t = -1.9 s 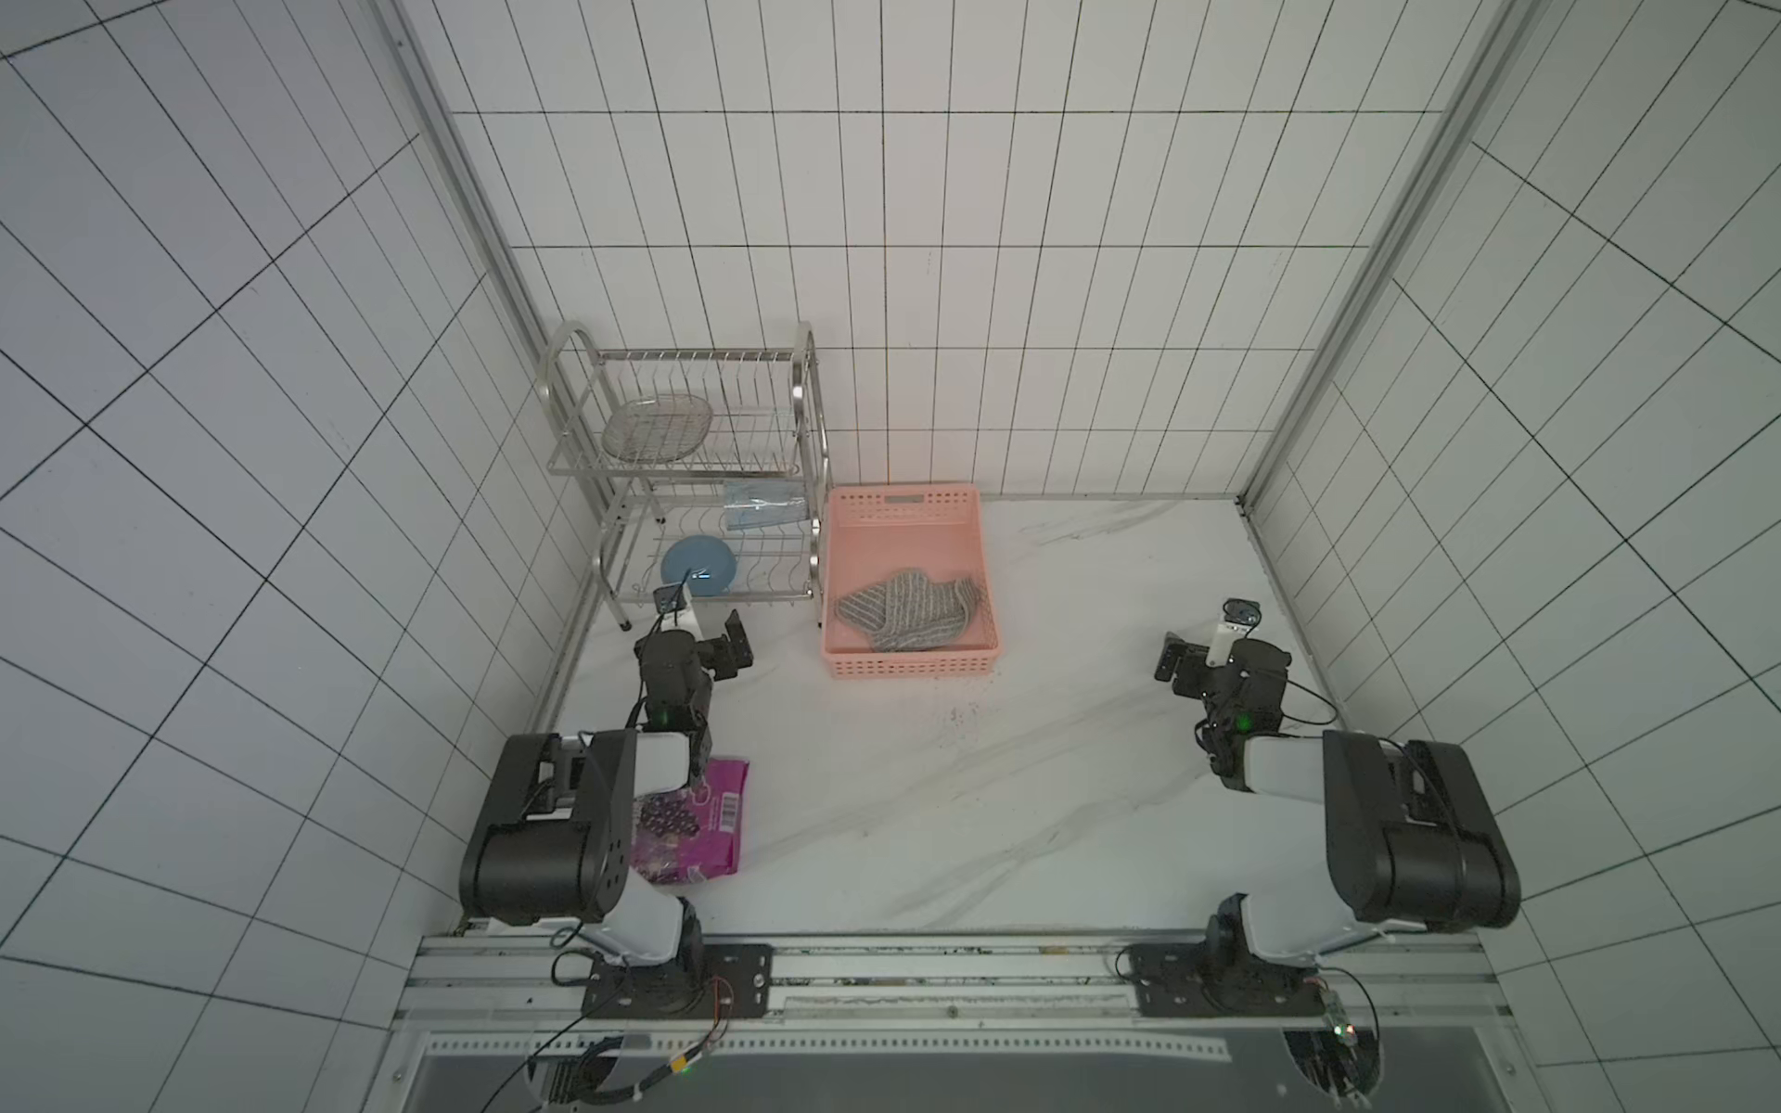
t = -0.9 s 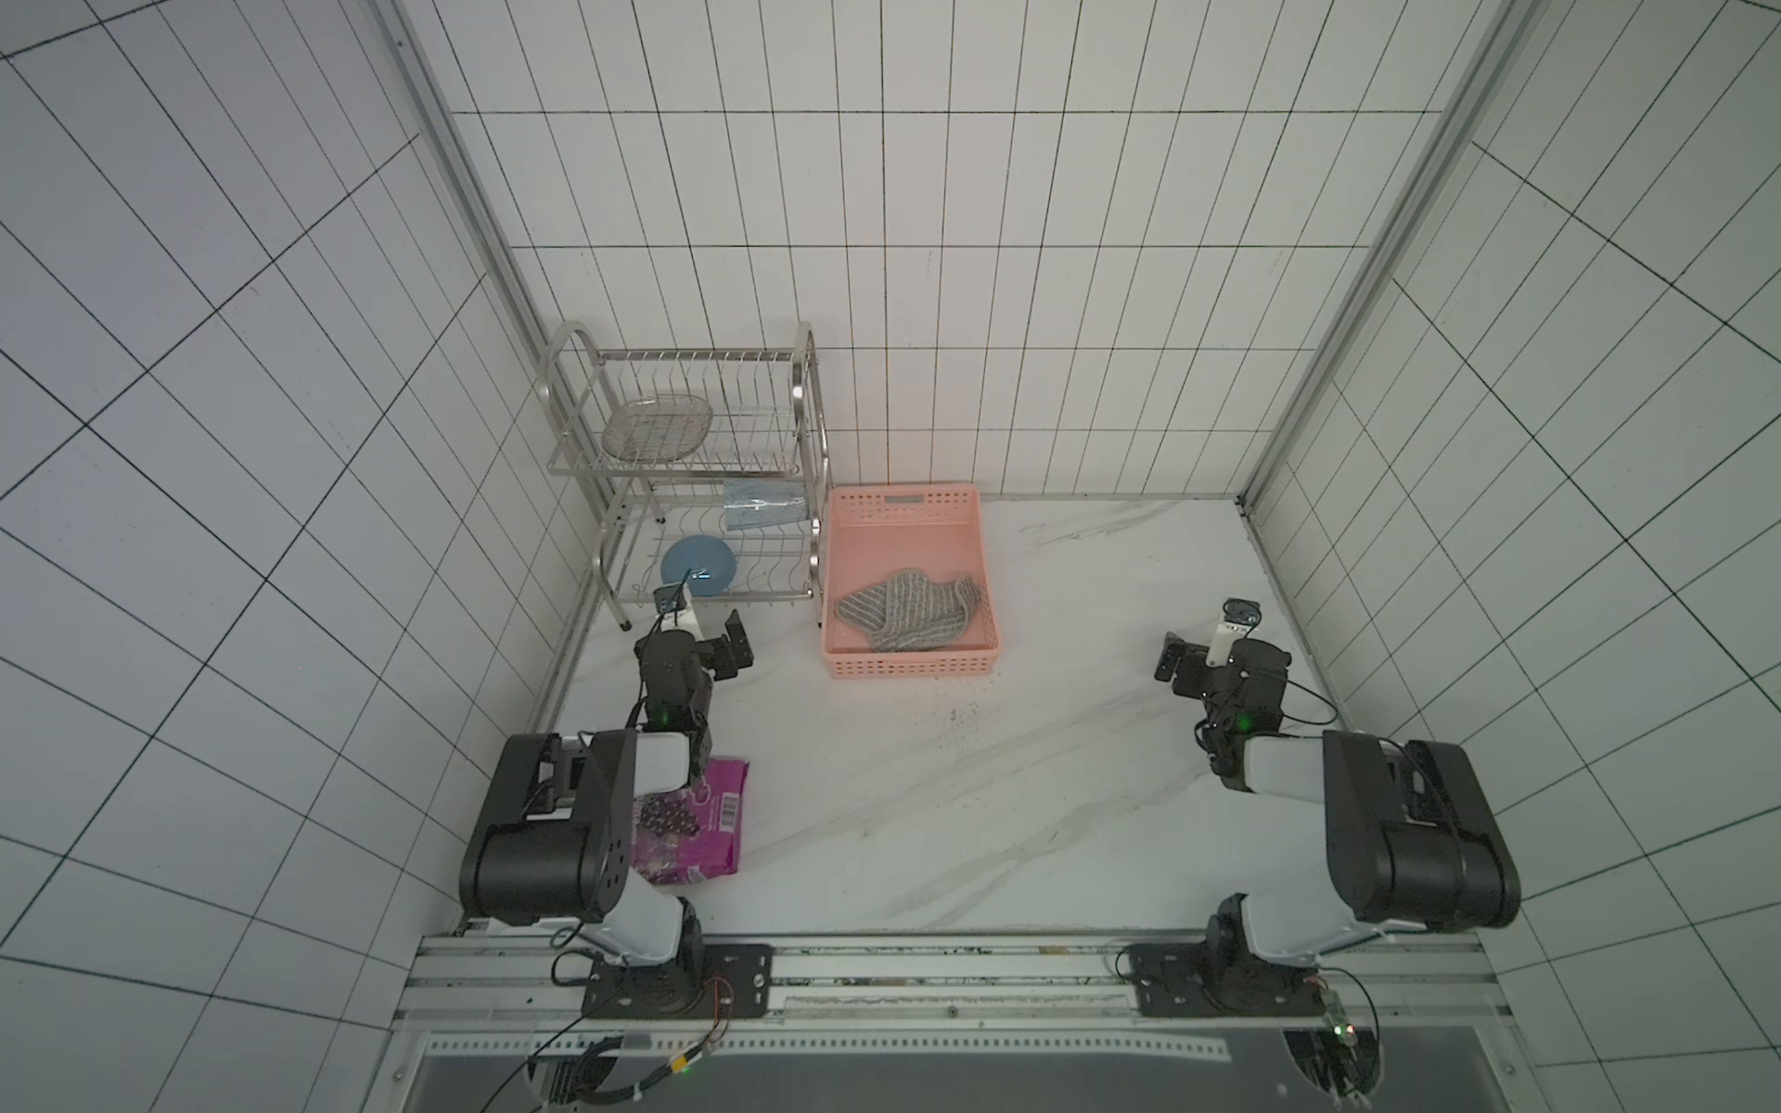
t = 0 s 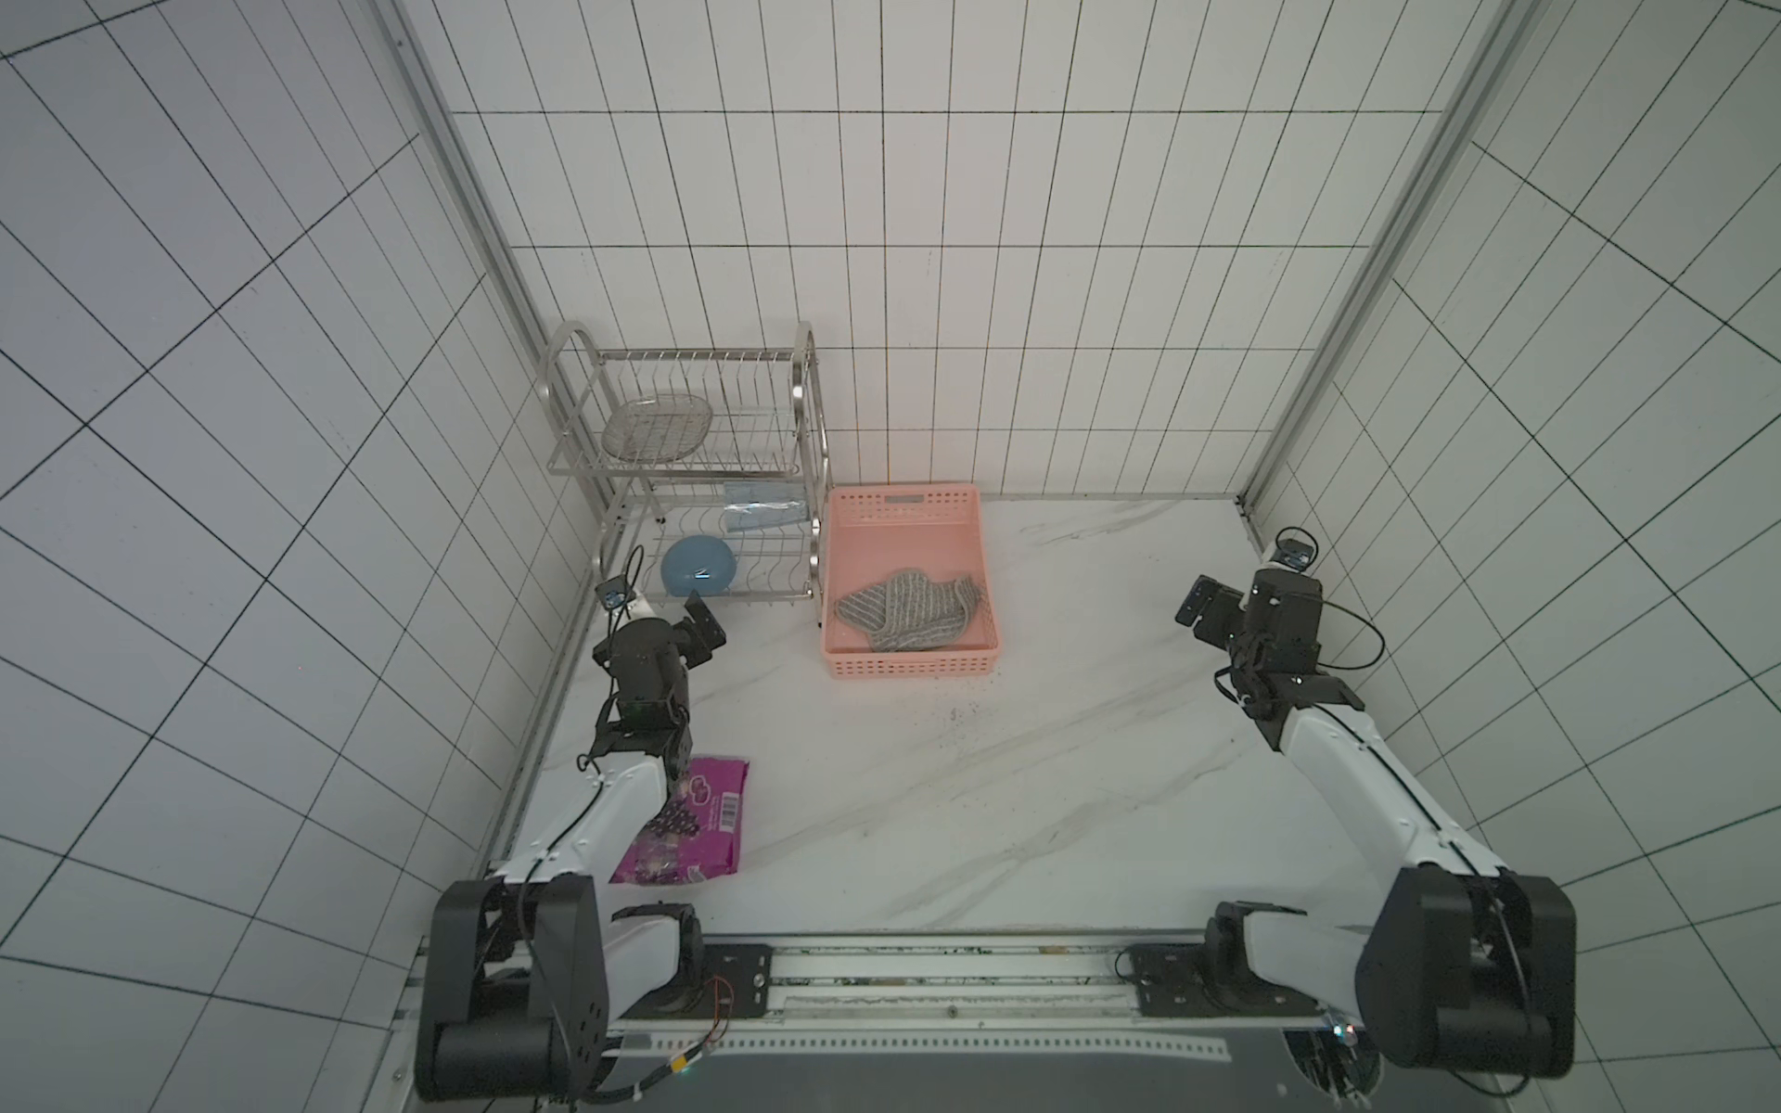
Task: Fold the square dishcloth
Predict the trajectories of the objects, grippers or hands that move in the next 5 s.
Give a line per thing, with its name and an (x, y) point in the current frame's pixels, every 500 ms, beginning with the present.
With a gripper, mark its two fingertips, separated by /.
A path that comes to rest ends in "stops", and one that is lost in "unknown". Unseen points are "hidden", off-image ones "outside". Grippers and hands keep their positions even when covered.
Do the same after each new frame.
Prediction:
grey striped dishcloth: (910, 609) (910, 609) (910, 609) (910, 609) (910, 609) (910, 609) (910, 609) (909, 609) (902, 598) (949, 544) (985, 566)
robot's left gripper: (628, 627)/(694, 596) (653, 616)/(716, 582) (666, 621)/(727, 586) (670, 622)/(731, 587) (674, 627)/(733, 591) (677, 629)/(736, 593) (678, 629)/(737, 593) (678, 628)/(736, 593) (676, 626)/(735, 590) (695, 555)/(755, 526) (785, 547)/(831, 529)
robot's right gripper: (1197, 584)/(1266, 613) (1077, 589)/(1147, 600) (1007, 581)/(1067, 581) (987, 578)/(1029, 576) (952, 573)/(988, 569) (944, 580)/(976, 574) (942, 582)/(969, 576) (958, 586)/(962, 585) (956, 541)/(957, 540) (986, 459)/(988, 459) (1013, 494)/(1015, 493)

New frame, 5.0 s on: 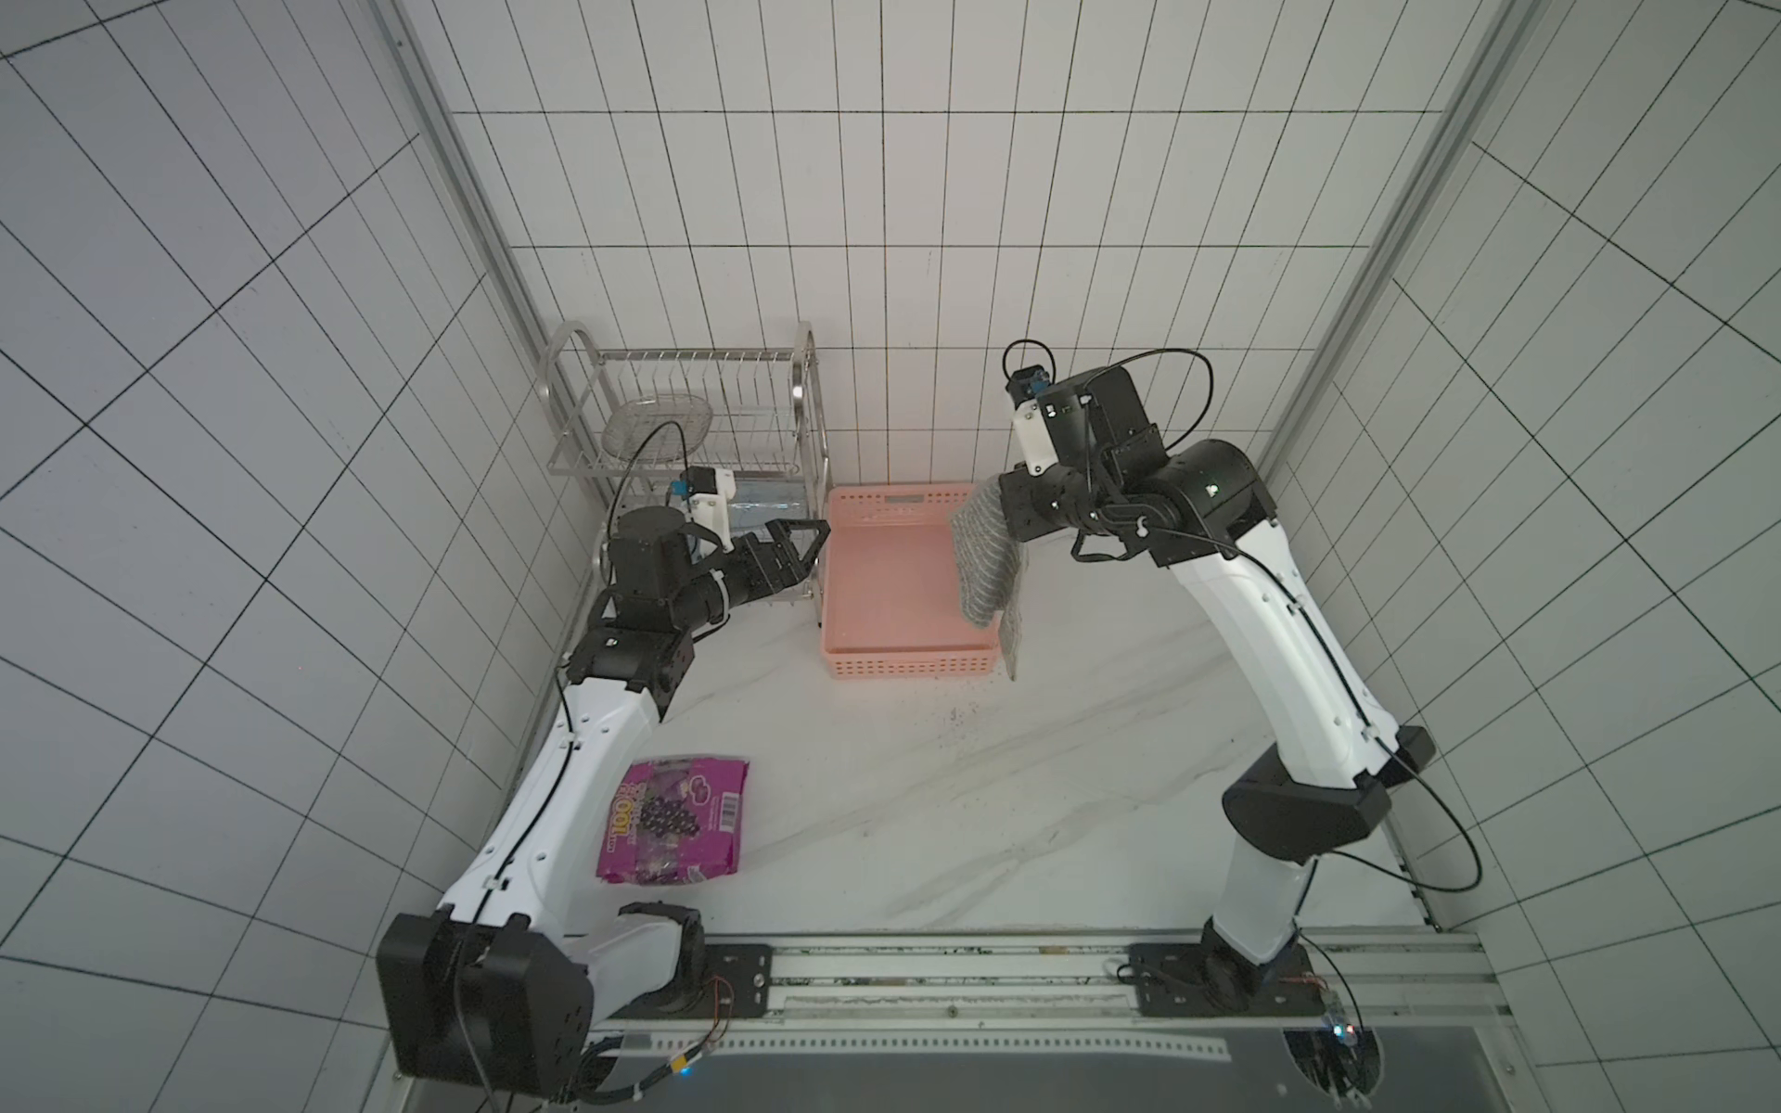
grey striped dishcloth: (985, 559) (987, 660) (942, 723) (947, 755) (1004, 780) (1016, 787) (1034, 773) (1058, 753) stops
robot's left gripper: (780, 546)/(826, 527) (826, 590)/(874, 584) (775, 599)/(828, 581) (777, 613)/(829, 589) (811, 629)/(864, 607) (855, 700)/(904, 689) (859, 694)/(909, 681) (855, 692)/(906, 682) (895, 752)/(942, 758) (966, 794)/(1001, 809) (968, 786)/(1010, 802)
robot's right gripper: (1012, 488)/(1014, 488) (1022, 594)/(1024, 594) (940, 669)/(941, 669) (1000, 671)/(1001, 671) (1097, 738)/(1126, 744) (1093, 776)/(1121, 782) (1110, 775)/(1116, 777) (1145, 705)/(1158, 709) (1130, 788)/(1152, 796) (1143, 818)/(1172, 834) (1151, 828)/(1184, 849)

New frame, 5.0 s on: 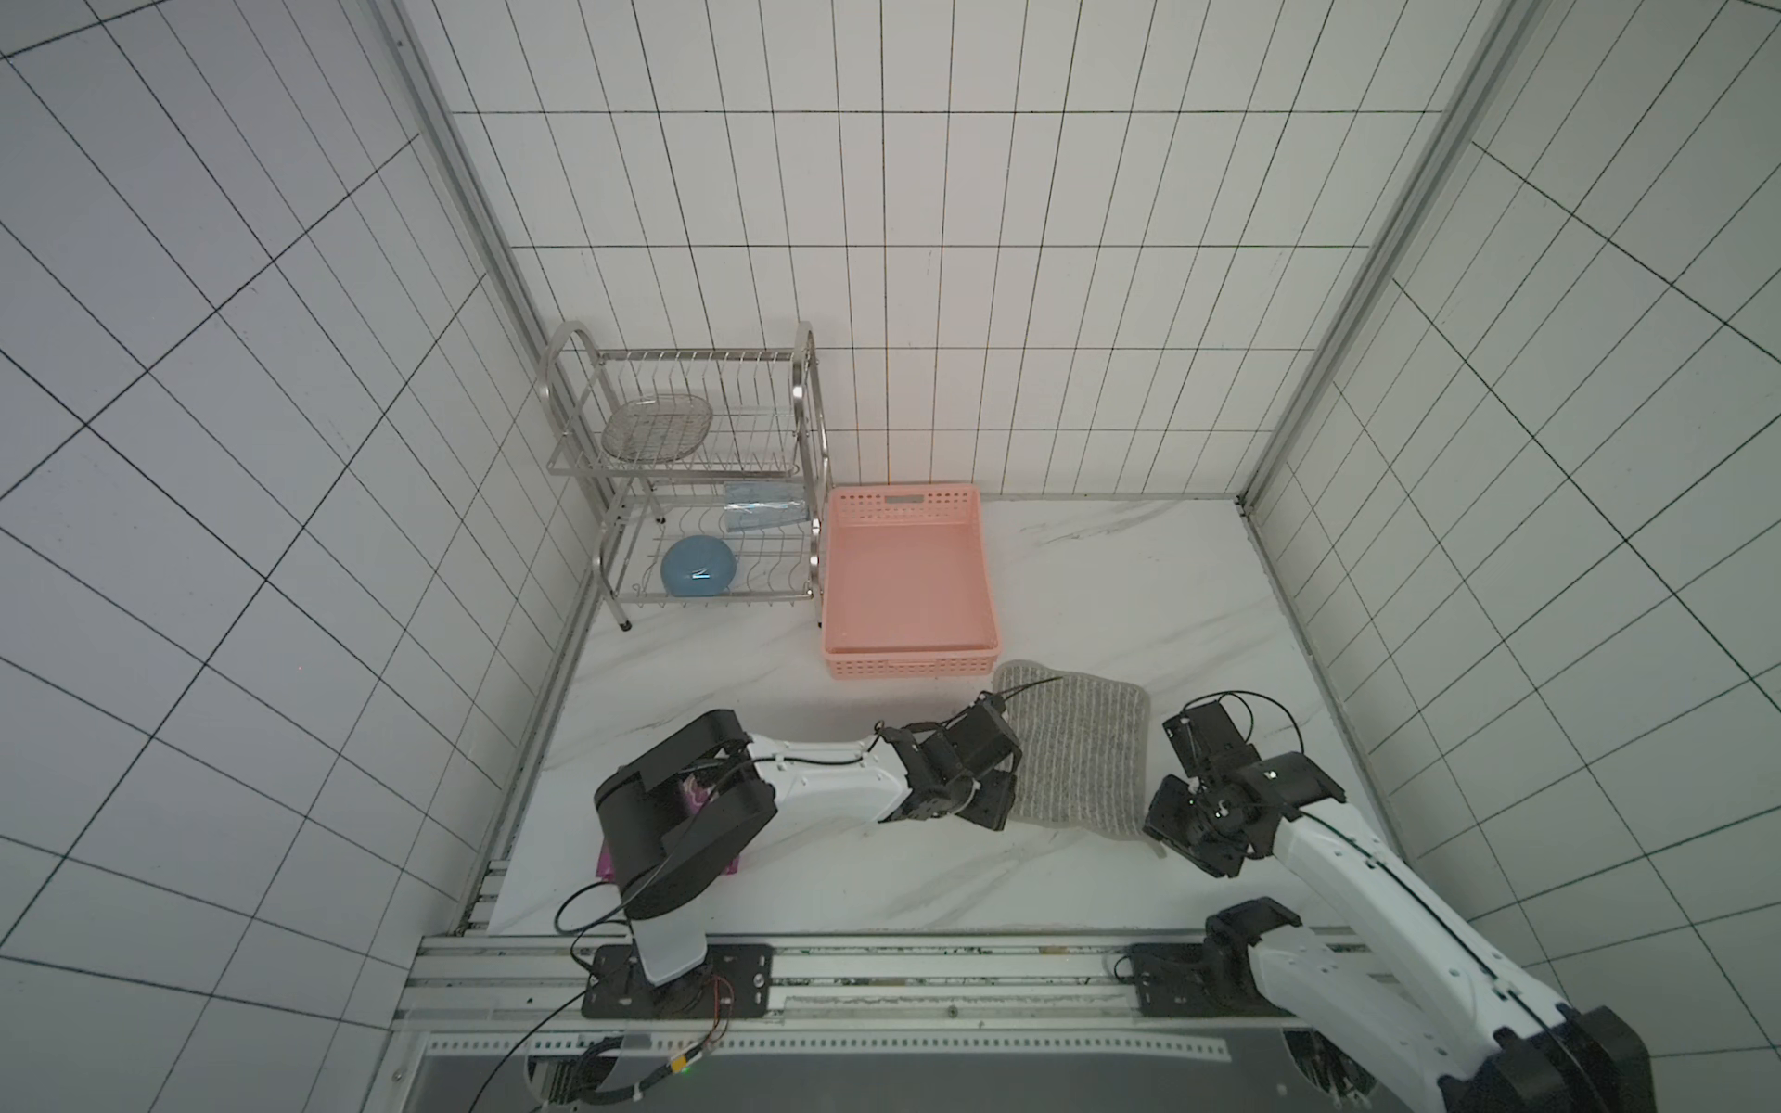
grey striped dishcloth: (1066, 748) (1060, 754) (1038, 768) (1032, 774) (1032, 774) (1030, 776) (1029, 776) (1023, 760) (1021, 734) (1021, 715) (1019, 712)
robot's left gripper: (971, 787)/(1012, 803) (979, 809)/(984, 811) (955, 826)/(957, 826) (950, 829)/(951, 830) (949, 832)/(951, 832) (946, 835)/(948, 835) (945, 832)/(946, 833) (948, 814)/(949, 814) (950, 759)/(952, 759) (957, 725)/(959, 725) (958, 722)/(959, 722)
robot's right gripper: (1151, 828)/(1185, 849) (1151, 826)/(1188, 851) (1126, 838)/(1158, 856) (1118, 859)/(1155, 880) (1104, 854)/(1142, 876) (1100, 856)/(1137, 879) (1108, 869)/(1118, 875) (1121, 822)/(1124, 823) (1117, 773)/(1119, 774) (1106, 718)/(1114, 720) (1086, 696)/(1102, 701)

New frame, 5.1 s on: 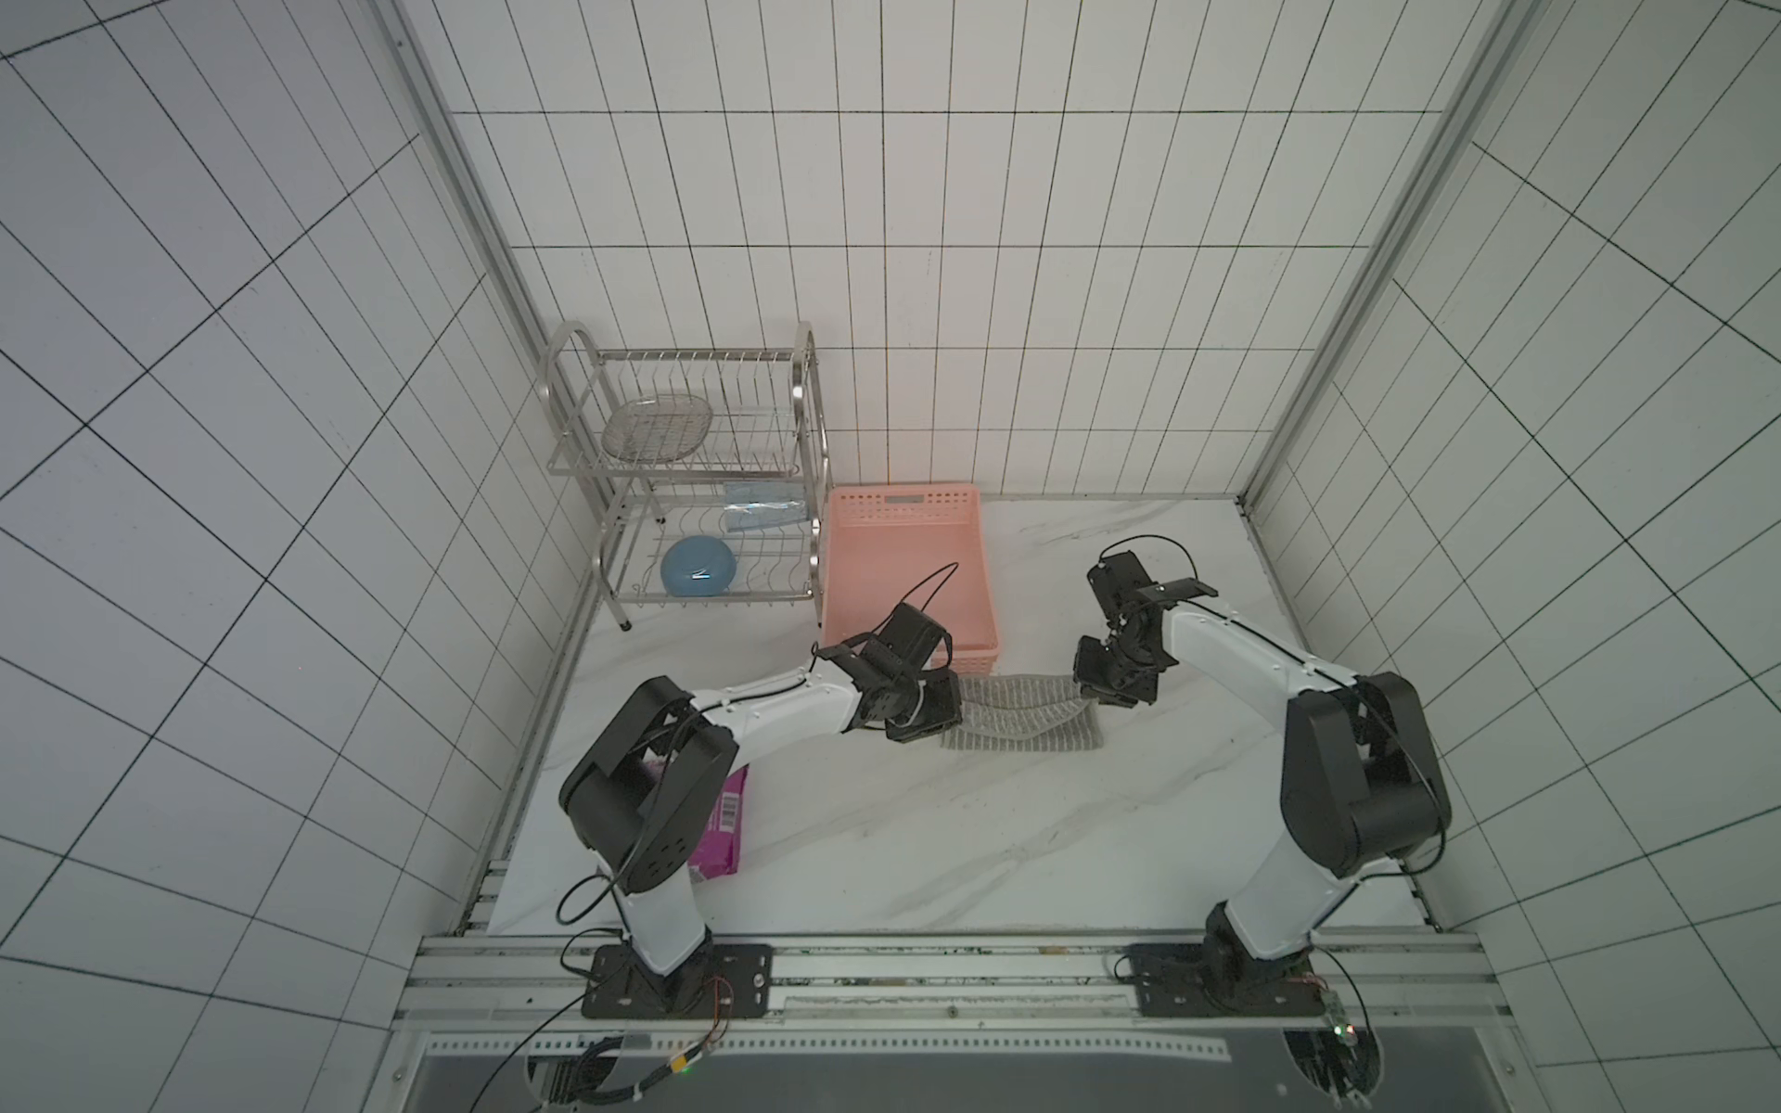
grey striped dishcloth: (1019, 712) (1013, 712) (1013, 712) (1013, 712) (1015, 712) (1013, 712) (1012, 717) (1009, 730) (1005, 735) (1008, 738) (1019, 749)
robot's left gripper: (958, 720)/(959, 719) (931, 717)/(954, 707) (918, 692)/(955, 677) (948, 728)/(972, 730) (960, 726)/(980, 728) (960, 723)/(980, 724) (962, 720)/(980, 721) (944, 764)/(952, 764) (948, 740)/(963, 740) (970, 707)/(993, 708) (945, 715)/(966, 713)
robot's right gripper: (1083, 694)/(1100, 699) (1080, 682)/(1097, 688) (1085, 661)/(1104, 666) (1066, 735)/(1077, 737) (1037, 713)/(1046, 715) (1021, 685)/(1031, 687) (1026, 717)/(1040, 720) (1023, 715)/(1040, 719) (1011, 765)/(1024, 767) (1010, 769)/(1022, 772) (1034, 769)/(1052, 773)

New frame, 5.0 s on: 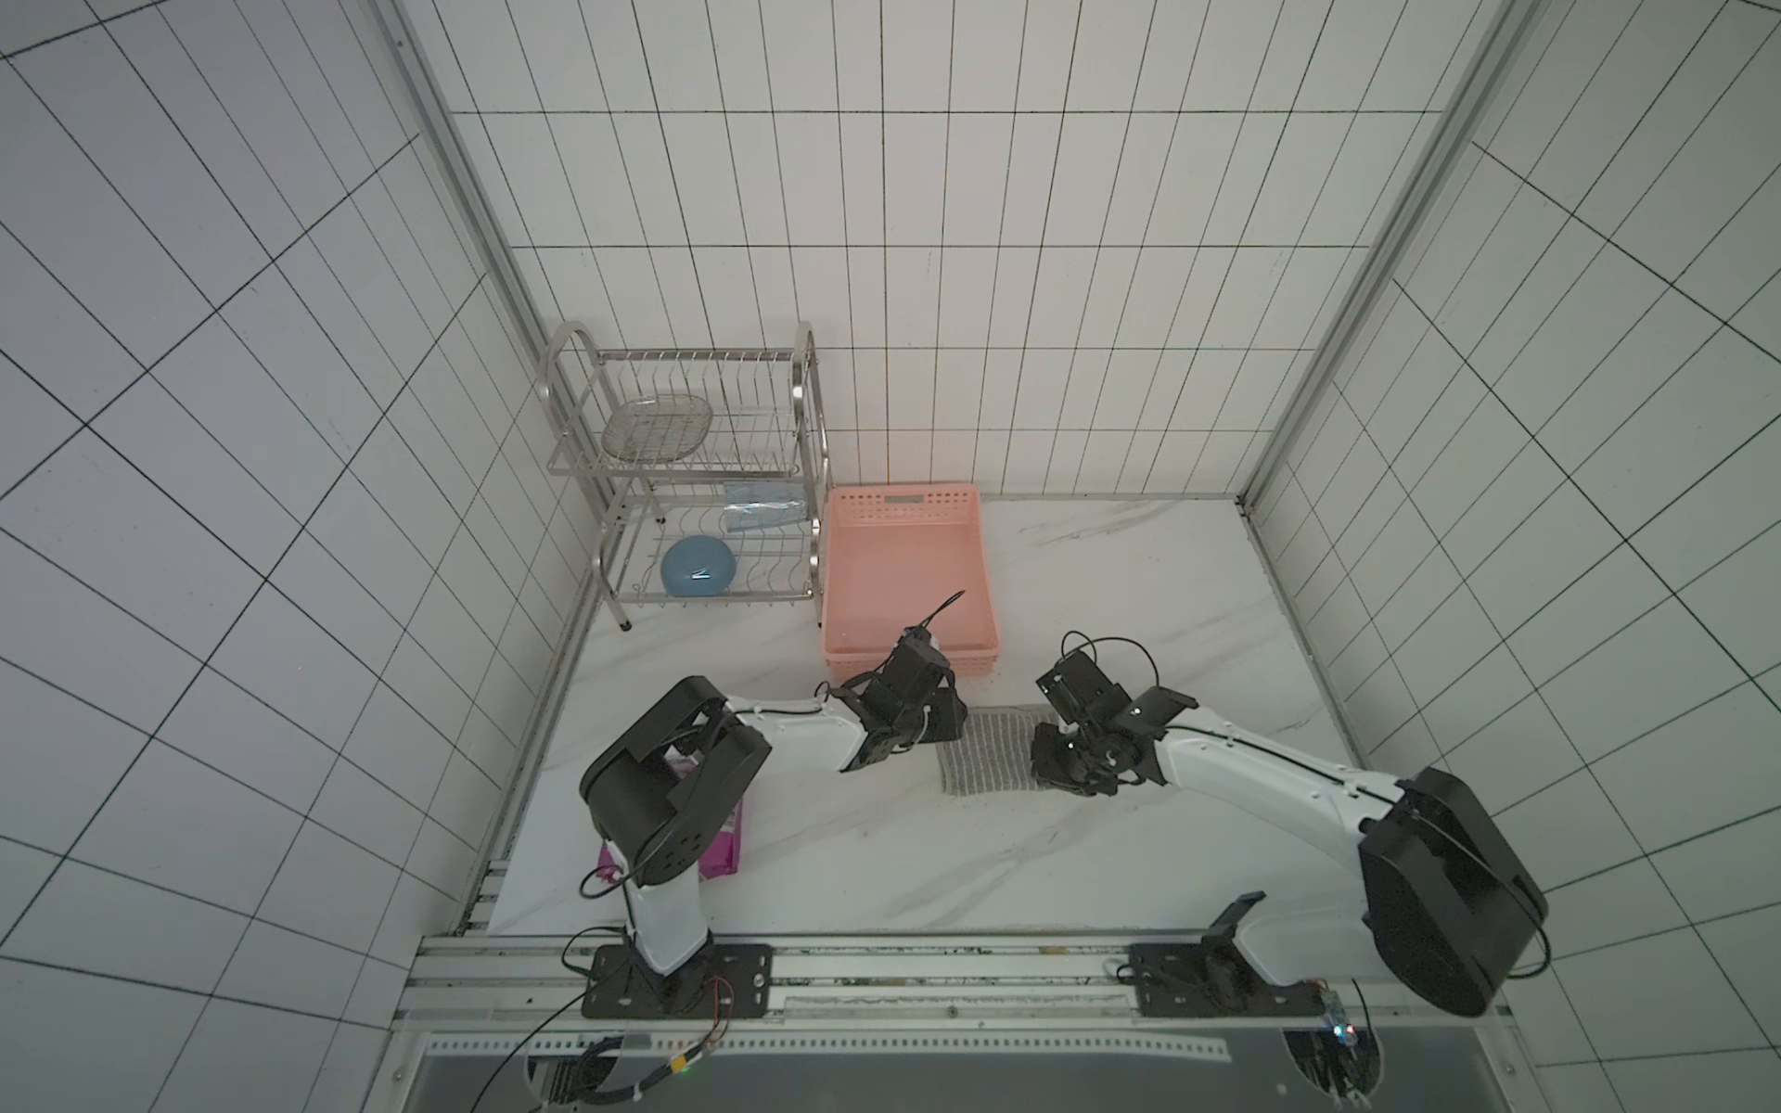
robot's left gripper: (945, 714)/(965, 712) (950, 715)/(976, 714) (1015, 731)/(1042, 733) (991, 733)/(1016, 732) (987, 737)/(1014, 737) (889, 694)/(934, 674) (769, 721)/(812, 672) (730, 746)/(763, 689) stops
robot's right gripper: (1033, 772)/(1050, 776) (1076, 753)/(1096, 758) (1092, 762)/(1108, 767) (1092, 764)/(1104, 768) (1087, 744)/(1105, 750) (1049, 746)/(1072, 747) (966, 770)/(993, 761) (932, 776)/(954, 767) (935, 786)/(954, 776) (941, 783)/(948, 780) (933, 761)/(934, 761)

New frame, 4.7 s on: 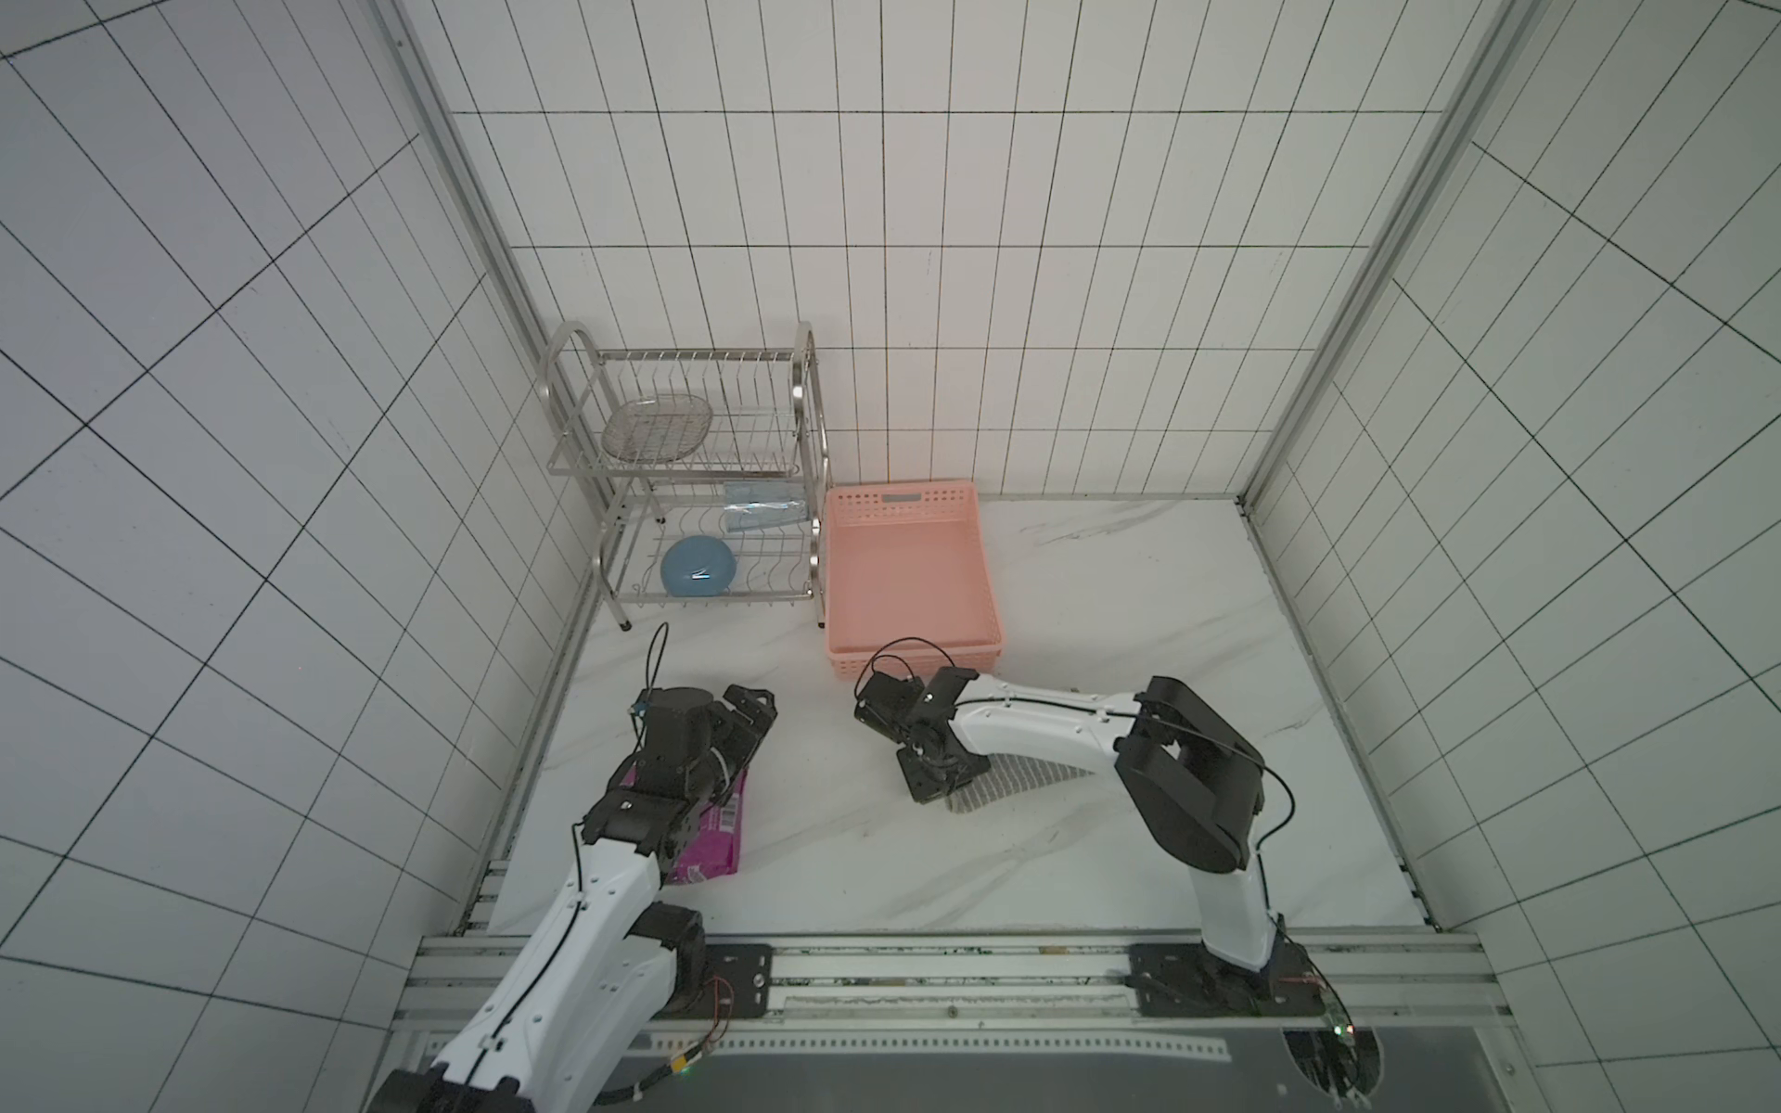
grey striped dishcloth: (1013, 751) (1031, 744) (1048, 737) (1045, 736) (1023, 736) (1010, 737) (1006, 737) (1005, 737) stops
robot's left gripper: (736, 754)/(769, 696) (739, 749)/(773, 693) (740, 744)/(776, 689) (758, 723)/(799, 677) (834, 731)/(871, 696) (887, 714)/(919, 685) (907, 715)/(937, 690) (921, 721)/(942, 704) (929, 717)/(936, 712) (930, 725)/(931, 724) (915, 729)/(916, 728)
robot's right gripper: (944, 779)/(949, 777) (935, 732)/(936, 732) (993, 733)/(994, 733) (990, 714)/(991, 714) (959, 727)/(961, 727) (946, 733)/(947, 733) (943, 732)/(944, 732) (939, 734)/(941, 734) (936, 736)/(940, 735) (933, 738)/(951, 736) (985, 725)/(993, 726)

